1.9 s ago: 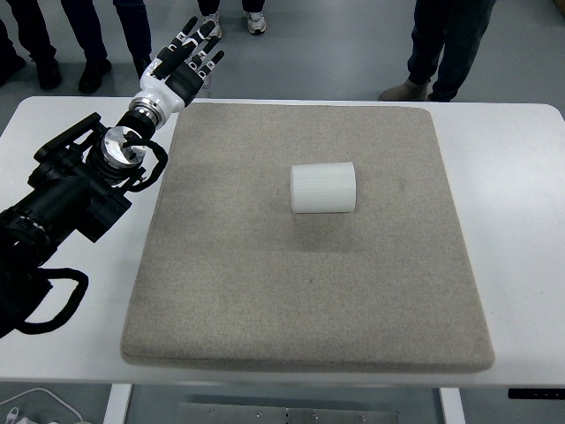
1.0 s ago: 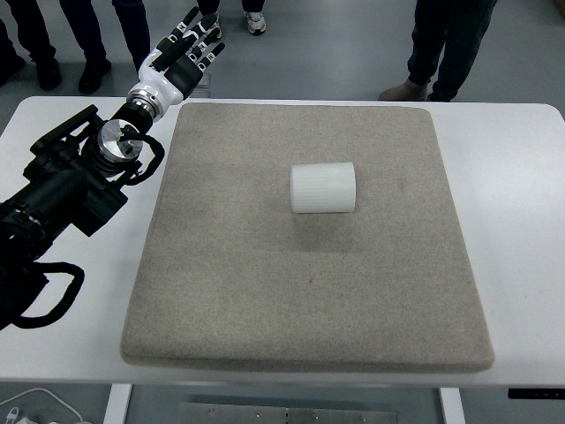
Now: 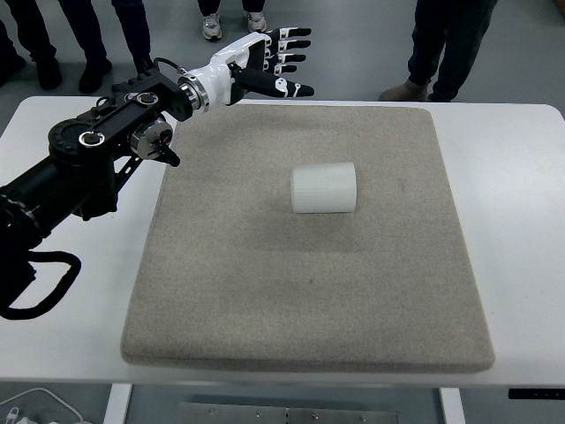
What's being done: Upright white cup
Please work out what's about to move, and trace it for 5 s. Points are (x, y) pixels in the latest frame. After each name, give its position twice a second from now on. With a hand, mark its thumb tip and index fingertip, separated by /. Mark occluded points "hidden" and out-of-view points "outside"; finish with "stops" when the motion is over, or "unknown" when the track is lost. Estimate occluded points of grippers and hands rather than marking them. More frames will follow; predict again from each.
white cup: (323, 187) (323, 187) (323, 187) (323, 187) (323, 187) (323, 187) (323, 187) (324, 185) (328, 176) (328, 155) (316, 114)
black and white robot hand: (313, 92)/(311, 32) (318, 134)/(335, 72) (318, 168)/(346, 107) (322, 188)/(350, 129) (332, 202)/(359, 144) (334, 212)/(360, 156) (336, 215)/(362, 162) (338, 209)/(361, 165) (341, 192)/(358, 161) (339, 163)/(348, 136) (322, 119)/(328, 91)

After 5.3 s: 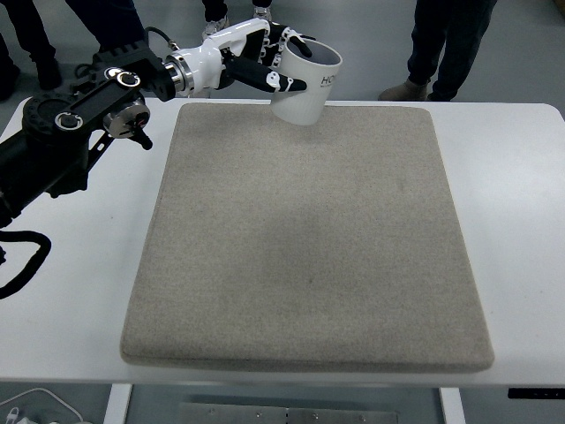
white cup: (305, 82) (273, 82) (252, 82) (256, 108) (262, 130) (264, 142) (266, 145) (266, 143) (265, 138) (250, 145) (250, 145)
black and white robot hand: (306, 86)/(311, 56) (270, 91)/(270, 57) (250, 90)/(246, 58) (257, 115)/(254, 85) (264, 137)/(262, 108) (268, 149)/(266, 121) (269, 153)/(268, 118) (269, 151)/(268, 104) (270, 147)/(267, 93) (272, 148)/(266, 88) (273, 143)/(267, 83)

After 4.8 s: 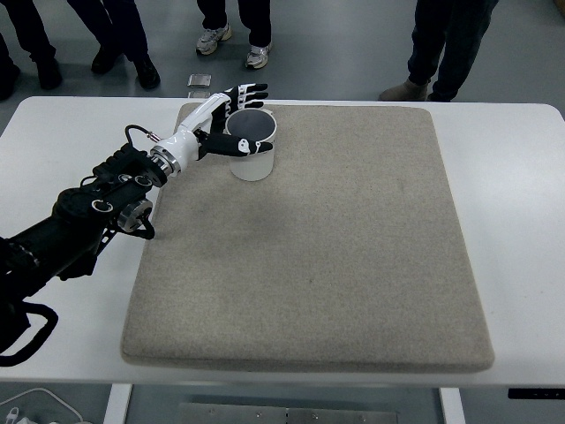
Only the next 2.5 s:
black and white robot hand: (273, 146)/(267, 86) (273, 140)/(266, 79) (261, 112)/(250, 49) (242, 67)/(224, 4) (183, 42)/(174, 0) (148, 57)/(148, 12)

